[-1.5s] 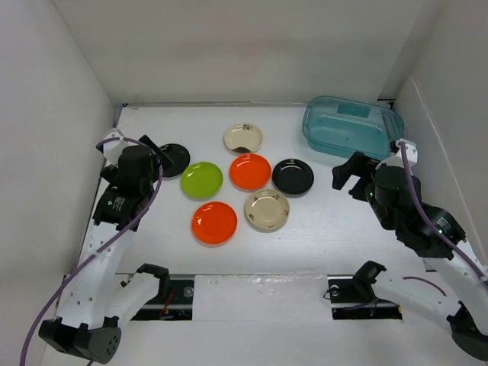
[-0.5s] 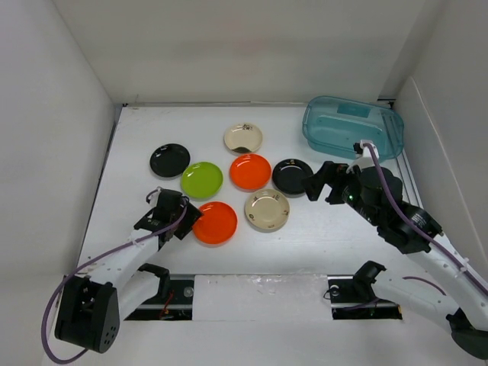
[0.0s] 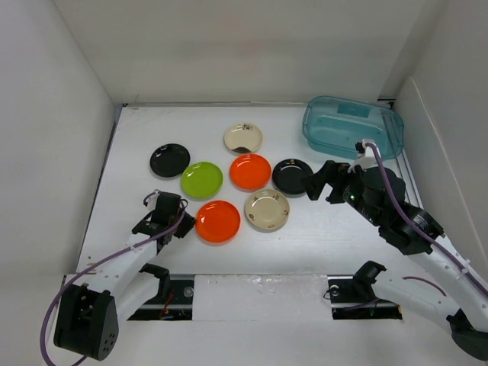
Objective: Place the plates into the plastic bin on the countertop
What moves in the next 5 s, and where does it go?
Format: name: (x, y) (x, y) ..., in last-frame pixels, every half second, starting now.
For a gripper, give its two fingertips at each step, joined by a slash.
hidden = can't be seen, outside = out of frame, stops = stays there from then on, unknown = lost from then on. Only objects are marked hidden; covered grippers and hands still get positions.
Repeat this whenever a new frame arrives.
orange plate: (217, 221) (216, 216) (214, 212) (227, 199) (246, 178) (270, 152) (329, 110) (328, 127) stops
robot's left gripper: (192, 224)/(195, 220) (192, 224)/(197, 219) (195, 219)/(195, 219) (205, 202)/(206, 202) (220, 182)/(221, 182) (194, 169)/(216, 160) (172, 171)/(198, 161) (173, 172)/(200, 163) (170, 174)/(197, 164) stops
robot's right gripper: (301, 178)/(325, 177) (299, 179)/(323, 178) (297, 179)/(321, 178) (275, 179)/(298, 177) (254, 186)/(262, 183) (289, 151)/(289, 151) (337, 119)/(337, 119) (333, 116)/(347, 132) (315, 140)/(333, 154) (306, 181)/(319, 190) (305, 182)/(309, 184)

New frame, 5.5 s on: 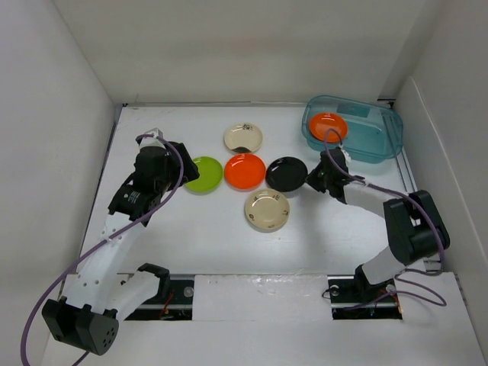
black plate: (287, 174) (315, 137) (334, 114) (332, 129) stops
beige patterned plate: (267, 210) (267, 210) (267, 210) (267, 210) (267, 210) (267, 210) (268, 208) (299, 176) (333, 130) (334, 124) (330, 126)
robot's right gripper: (305, 179)/(305, 179) (330, 126)/(330, 126) (348, 121)/(348, 121) (342, 117)/(351, 129) (277, 160)/(294, 166) (281, 202)/(290, 205) (287, 206)/(287, 206) (331, 149)/(331, 149) (356, 129)/(356, 129) (343, 120)/(355, 135) (269, 149)/(285, 155)

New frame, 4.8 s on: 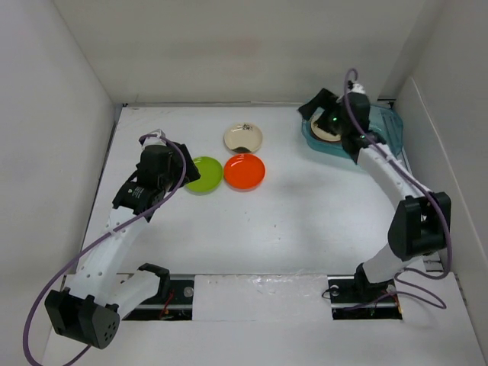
orange plate: (245, 171) (245, 171) (245, 171) (246, 169) (277, 128) (296, 127) (315, 126) (331, 126) stops
robot's right gripper: (301, 110)/(319, 121) (260, 168)/(273, 174) (263, 171)/(266, 173) (262, 171)/(262, 171) (303, 128)/(303, 128) (347, 130)/(347, 130) (339, 114)/(352, 130) (254, 134)/(269, 141) (254, 138)/(264, 145) (256, 140)/(262, 144) (258, 142)/(258, 142)

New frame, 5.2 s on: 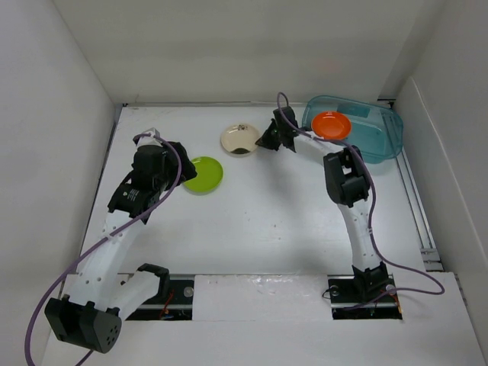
cream plate with dark patch: (240, 140) (299, 129) (334, 124) (330, 124) (331, 124) (331, 124) (331, 124) (331, 124) (331, 124) (331, 124) hidden
green plate: (202, 174) (202, 174) (202, 174) (202, 174) (202, 174) (222, 152) (242, 130) (291, 104) (333, 125) stops
robot's left gripper: (167, 176)/(193, 166) (165, 176)/(191, 165) (165, 176)/(191, 165) (165, 176)/(191, 165) (139, 181)/(159, 161) (137, 179)/(157, 159) (137, 180)/(157, 161) (139, 180)/(159, 161) (139, 180)/(159, 161) (155, 205)/(167, 182) (159, 180)/(165, 161)
robot's right gripper: (257, 143)/(257, 143) (337, 95)/(337, 95) (349, 132)/(349, 132) (308, 101)/(325, 114) (236, 173)/(247, 176) (221, 171)/(229, 174) (224, 173)/(224, 173) (332, 103)/(332, 103) (345, 129)/(351, 139) (322, 94)/(336, 109) (281, 123)/(295, 133)

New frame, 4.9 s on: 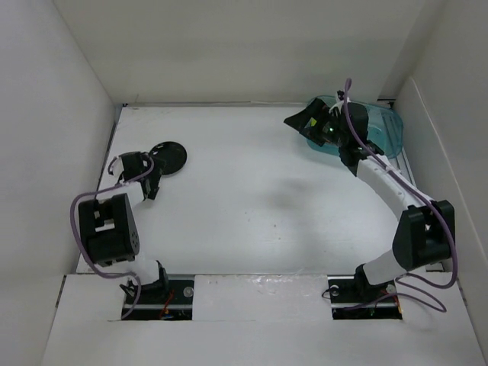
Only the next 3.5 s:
black plate: (167, 158) (169, 157) (195, 150) (247, 141) (269, 139) (335, 94) (334, 115) (331, 123)
robot's left gripper: (158, 186)/(165, 164) (161, 173)/(161, 171) (185, 157)/(186, 157) (229, 145)/(230, 145) (224, 155)/(244, 144) (179, 143)/(205, 131) (171, 154)/(198, 143) (168, 152)/(196, 140)
robot's right gripper: (285, 120)/(299, 130) (288, 123)/(300, 133) (276, 125)/(288, 129) (271, 135)/(285, 139) (280, 140)/(280, 140) (348, 100)/(348, 101) (345, 113)/(351, 123) (346, 86)/(360, 105)

